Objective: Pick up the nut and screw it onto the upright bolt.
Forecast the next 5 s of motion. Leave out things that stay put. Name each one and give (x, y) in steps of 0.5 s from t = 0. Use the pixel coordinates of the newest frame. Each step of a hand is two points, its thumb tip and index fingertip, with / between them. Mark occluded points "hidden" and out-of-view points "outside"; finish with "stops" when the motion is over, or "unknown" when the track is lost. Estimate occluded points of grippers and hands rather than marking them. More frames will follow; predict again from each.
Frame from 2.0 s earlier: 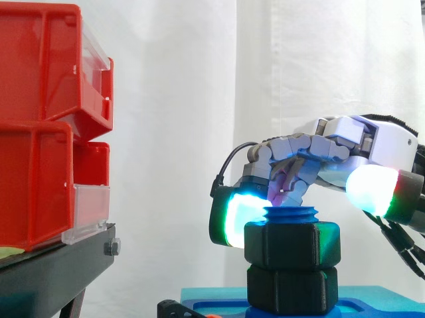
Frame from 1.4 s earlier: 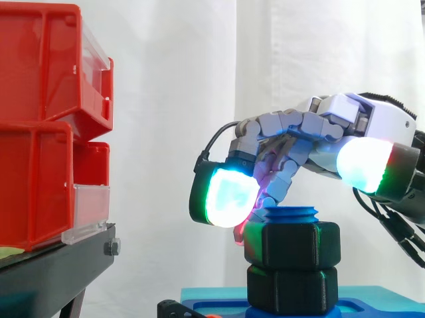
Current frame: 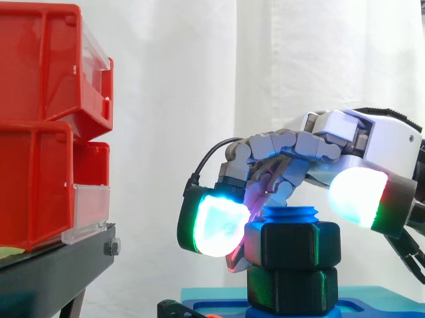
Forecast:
black hex nut: (292, 246) (292, 246) (292, 246) (292, 246) (292, 246) (292, 246) (294, 245) (299, 244) stops
five-fingered robot hand: (331, 191)/(214, 253) (332, 196)/(223, 254) (332, 201)/(232, 254) (332, 196)/(229, 242) (330, 147)/(178, 178) (343, 166)/(176, 203) (351, 180)/(187, 225) (358, 214)/(206, 262) (363, 235)/(219, 284) (366, 235)/(221, 280) (368, 223)/(218, 271)

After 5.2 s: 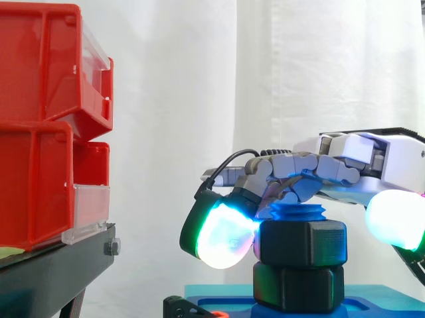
five-fingered robot hand: (369, 215)/(215, 265) (370, 207)/(218, 255) (372, 199)/(220, 246) (369, 202)/(227, 244) (370, 207)/(232, 252) (371, 211)/(237, 263) (371, 212)/(242, 273) (373, 209)/(248, 276) (381, 189)/(260, 252) (389, 168)/(273, 229) (412, 141)/(314, 197)

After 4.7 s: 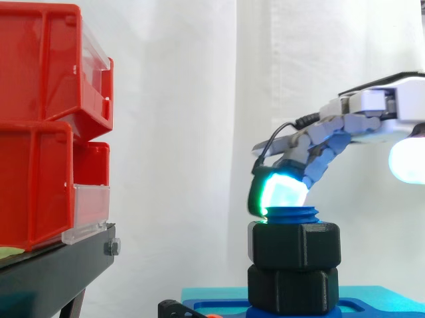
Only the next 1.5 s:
five-fingered robot hand: (392, 160)/(278, 219) (424, 129)/(339, 183) (424, 109)/(355, 176) (383, 60)/(312, 146)

